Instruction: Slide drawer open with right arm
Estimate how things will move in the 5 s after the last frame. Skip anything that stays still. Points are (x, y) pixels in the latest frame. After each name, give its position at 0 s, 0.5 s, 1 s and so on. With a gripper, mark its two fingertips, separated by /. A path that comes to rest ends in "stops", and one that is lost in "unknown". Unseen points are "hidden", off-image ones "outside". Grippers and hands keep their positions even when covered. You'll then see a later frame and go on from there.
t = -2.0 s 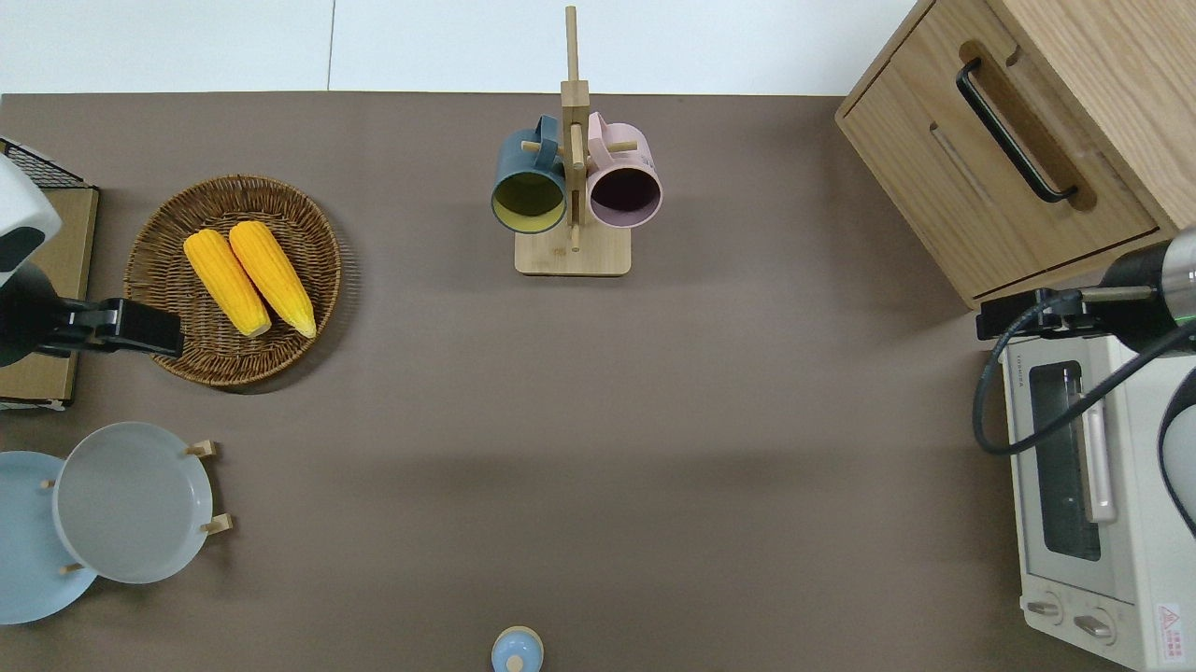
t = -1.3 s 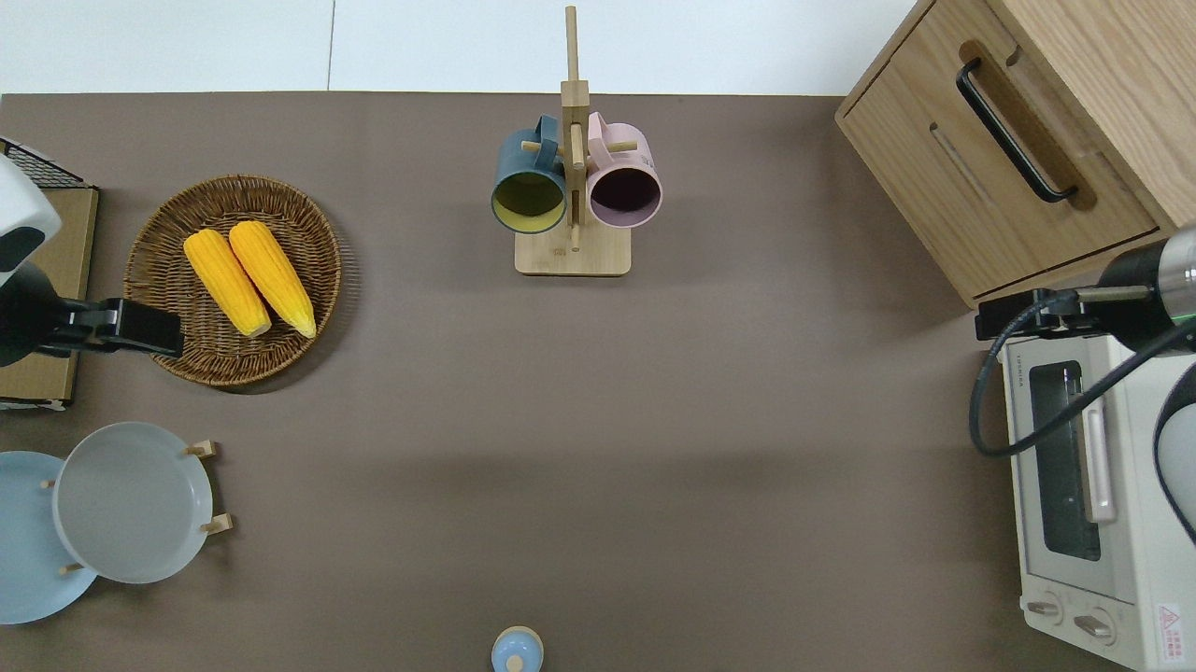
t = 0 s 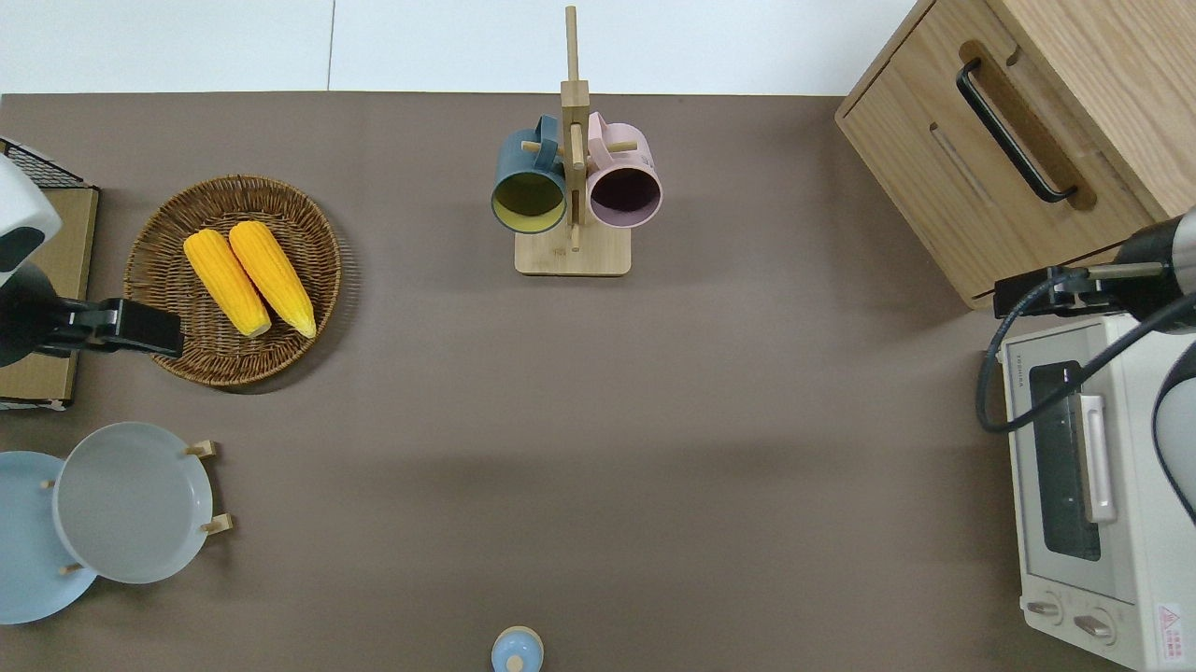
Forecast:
wooden drawer with black handle: (1024, 131) (1024, 131) (1024, 131) (1024, 131) (1024, 131) (1024, 131) (1024, 131) (1024, 131) (1017, 135) (1005, 142) (992, 150)
right gripper: (996, 289)/(996, 310) (969, 281)/(973, 302) (949, 273)/(957, 293) (1116, 167)/(1109, 186) (1012, 121)/(1003, 135) (999, 114)/(991, 126) (1022, 101)/(1012, 115) (1027, 98)/(1018, 110) (1004, 110)/(997, 121) (973, 127)/(967, 137) (942, 143)/(937, 153)

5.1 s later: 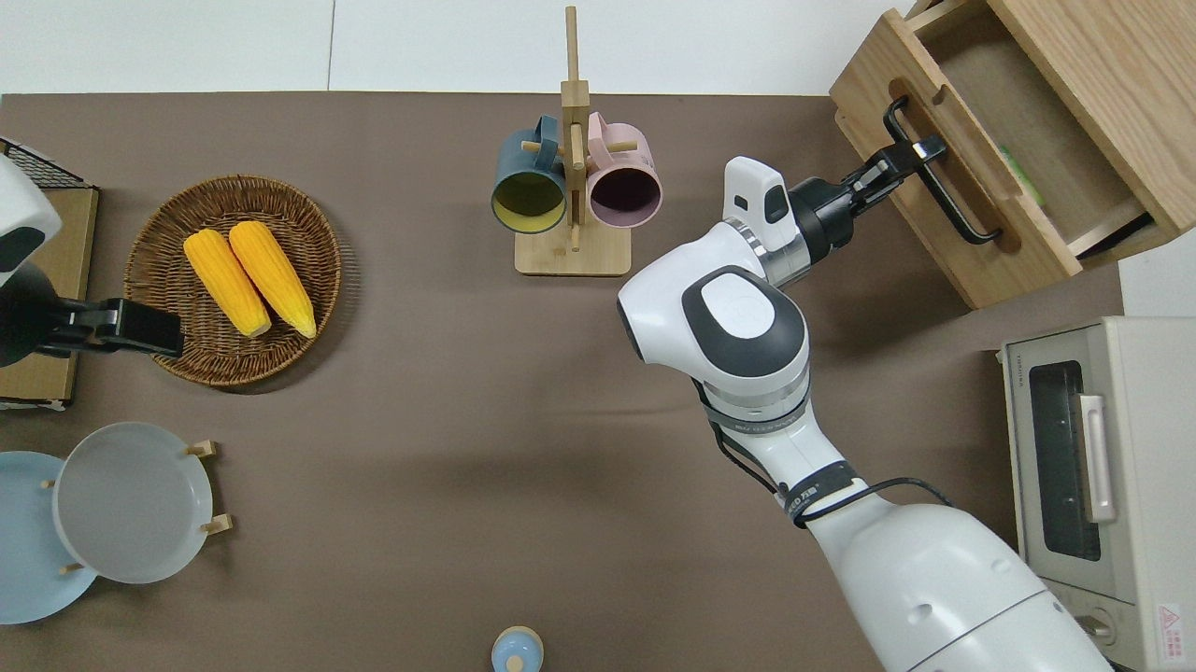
wooden drawer with black handle: (990, 151) (983, 155) (945, 176) (930, 184) stops
right gripper: (938, 146)/(933, 155) (929, 151)/(924, 160) (844, 197)/(838, 206) (811, 216)/(805, 225) (807, 217)/(802, 226) (800, 222)/(795, 231) (796, 205)/(787, 224) (786, 212)/(777, 231) (751, 231)/(744, 246) (806, 261)/(799, 278) (861, 290)/(855, 309)

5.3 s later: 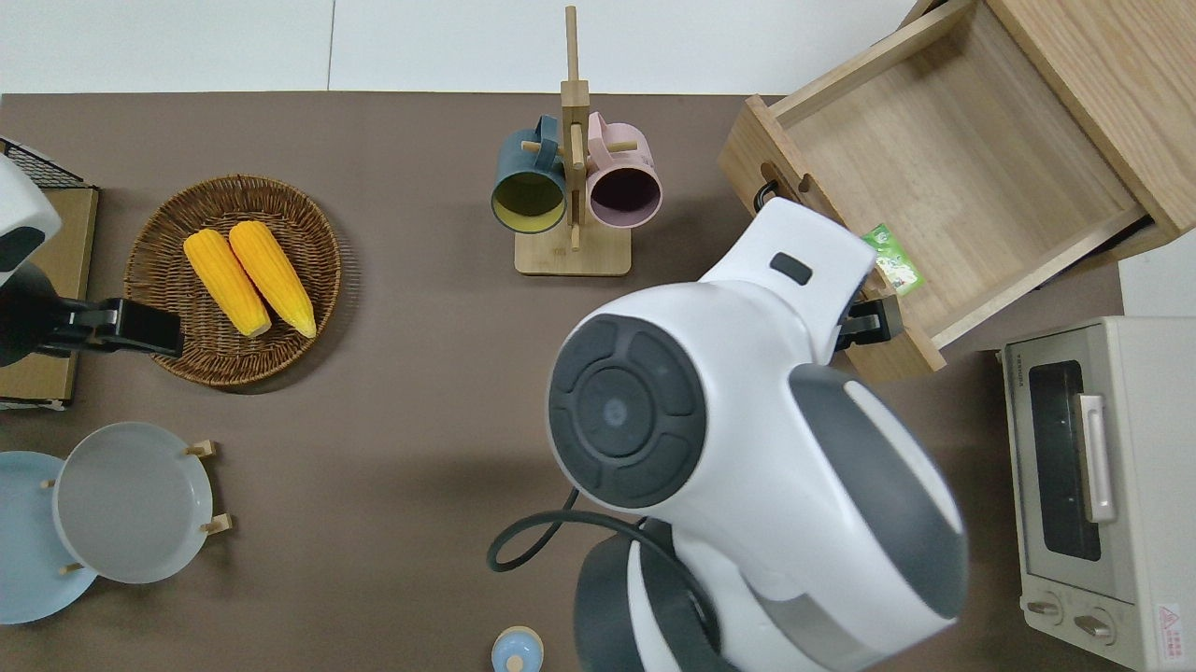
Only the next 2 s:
right gripper: (897, 310)/(891, 330) (854, 298)/(853, 319) (894, 265)/(895, 287) (953, 245)/(953, 269) (955, 243)/(955, 267)

